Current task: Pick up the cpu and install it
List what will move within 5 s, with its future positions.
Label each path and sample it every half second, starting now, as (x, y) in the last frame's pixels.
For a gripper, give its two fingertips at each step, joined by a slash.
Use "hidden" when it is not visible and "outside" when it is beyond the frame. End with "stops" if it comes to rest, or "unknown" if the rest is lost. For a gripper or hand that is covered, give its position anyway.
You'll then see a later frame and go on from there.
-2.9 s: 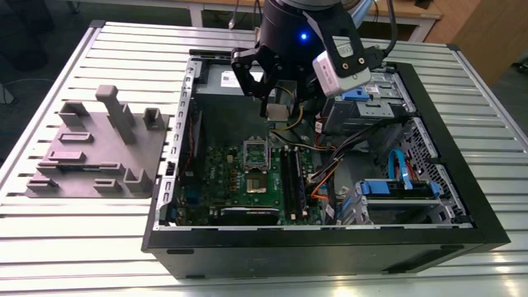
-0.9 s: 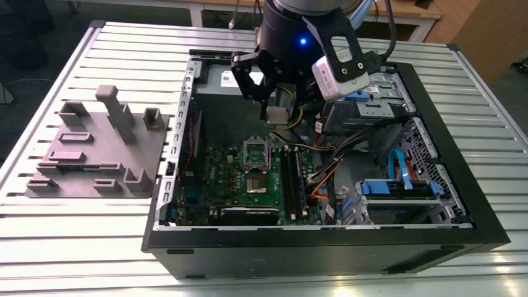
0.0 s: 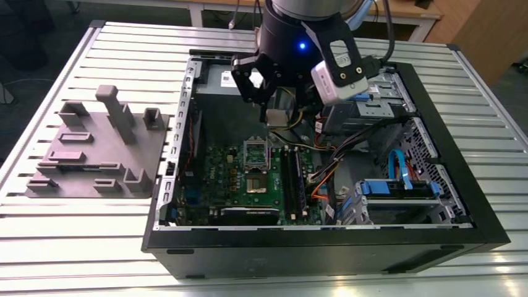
square silver CPU chip: (276, 118) (276, 120) (275, 122) (273, 125) (271, 127) (271, 129) (271, 131) (270, 133) (269, 136) (269, 138) (268, 140)
gripper: (291, 121)/(266, 120) (290, 123)/(266, 122) (289, 126)/(265, 125) (287, 128)/(263, 127) (286, 130)/(261, 129) (285, 133)/(261, 132) (285, 135)/(261, 133) (285, 135)/(261, 133) (284, 135)/(261, 133) (284, 138)/(260, 136) (282, 144)/(259, 143)

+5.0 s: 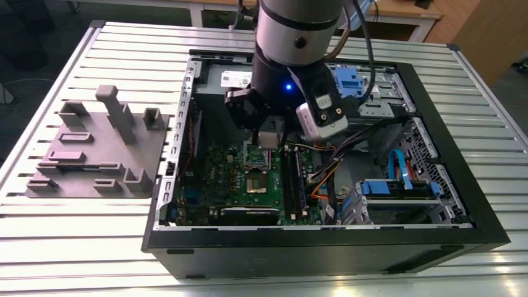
square silver CPU chip: (268, 140) (267, 144) (266, 148) (265, 152) (265, 156) (265, 159) (264, 162) (264, 164) (264, 166) stops
gripper: (282, 144)/(259, 143) (281, 147)/(258, 147) (280, 151)/(257, 151) (279, 156)/(257, 156) (279, 159)/(257, 159) (278, 162)/(257, 162) (278, 165)/(256, 166) (278, 168)/(256, 168) (278, 168)/(256, 168) (277, 170)/(256, 170) (276, 173)/(255, 173)

